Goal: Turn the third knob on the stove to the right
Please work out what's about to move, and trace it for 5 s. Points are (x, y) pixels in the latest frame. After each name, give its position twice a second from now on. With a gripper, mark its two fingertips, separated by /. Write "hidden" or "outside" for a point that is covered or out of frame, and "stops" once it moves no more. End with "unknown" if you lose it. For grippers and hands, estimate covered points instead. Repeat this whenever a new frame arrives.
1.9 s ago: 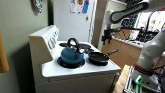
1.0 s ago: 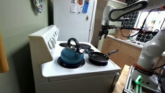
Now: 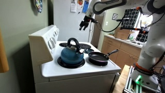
gripper: (84, 30)/(80, 30) (81, 29)/(78, 29) (73, 29)/(71, 28) (68, 30)/(67, 29) (67, 30)/(66, 29) (65, 31)/(64, 30) (61, 33)/(60, 32) (59, 32)/(58, 32) (58, 33)/(57, 33) stops

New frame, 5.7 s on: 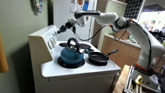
gripper: (58, 33)/(58, 33) (58, 33)/(58, 33) (58, 34)/(58, 33) (58, 34)/(58, 33) (58, 34)/(58, 33) (58, 33)/(57, 31) (60, 32)/(56, 28) (64, 31)/(59, 27) (70, 29)/(64, 26) (74, 27)/(68, 25) (74, 23)/(68, 22)

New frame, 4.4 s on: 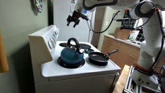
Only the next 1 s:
gripper: (73, 27)/(68, 26) (74, 23)/(68, 23) (76, 21)/(70, 20)

